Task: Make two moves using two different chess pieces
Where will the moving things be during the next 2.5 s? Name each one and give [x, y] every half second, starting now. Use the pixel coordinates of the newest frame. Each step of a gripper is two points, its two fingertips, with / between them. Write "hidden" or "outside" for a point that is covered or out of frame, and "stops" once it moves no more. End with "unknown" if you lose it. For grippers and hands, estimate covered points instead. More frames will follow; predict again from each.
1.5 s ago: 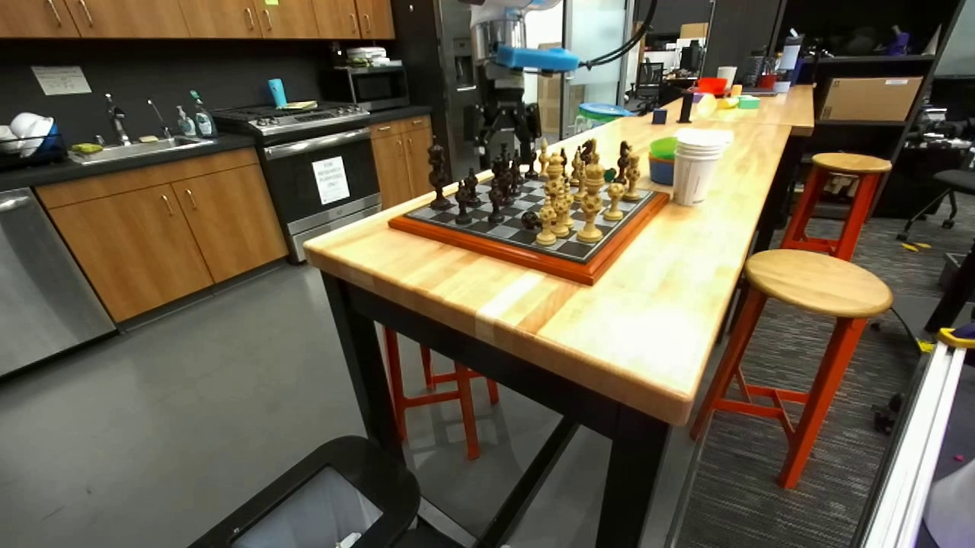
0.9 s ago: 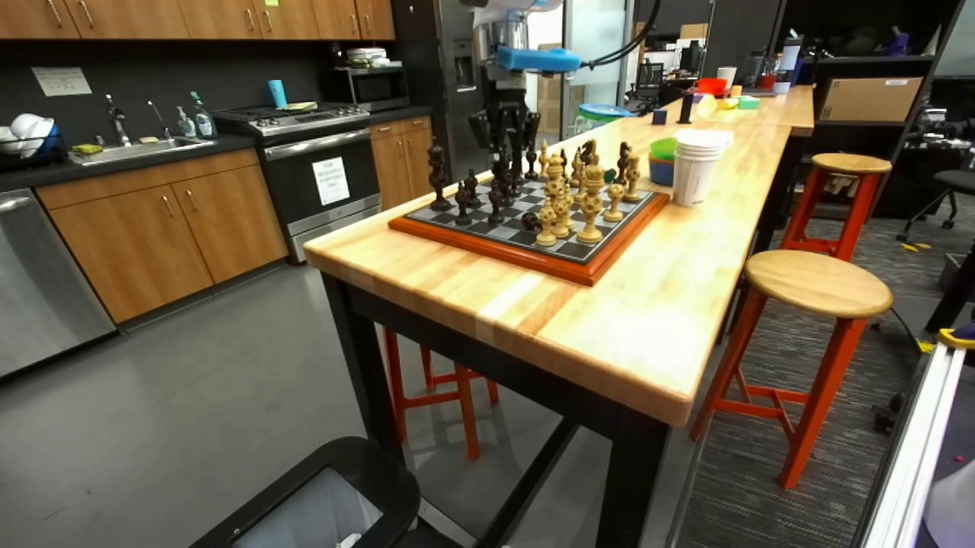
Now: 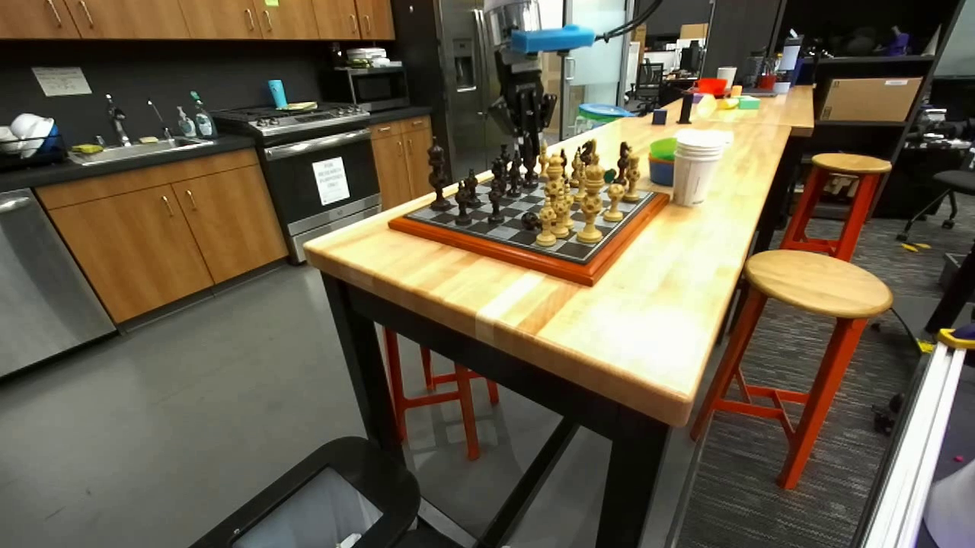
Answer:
black chess pawn: [529, 157] [541, 163] [550, 164] [553, 170] stops
gripper: [535, 156]/[527, 158] [547, 155]/[539, 157] [555, 158]/[547, 160] [562, 164]/[554, 166] [569, 163]/[550, 169] [573, 146]/[537, 155]

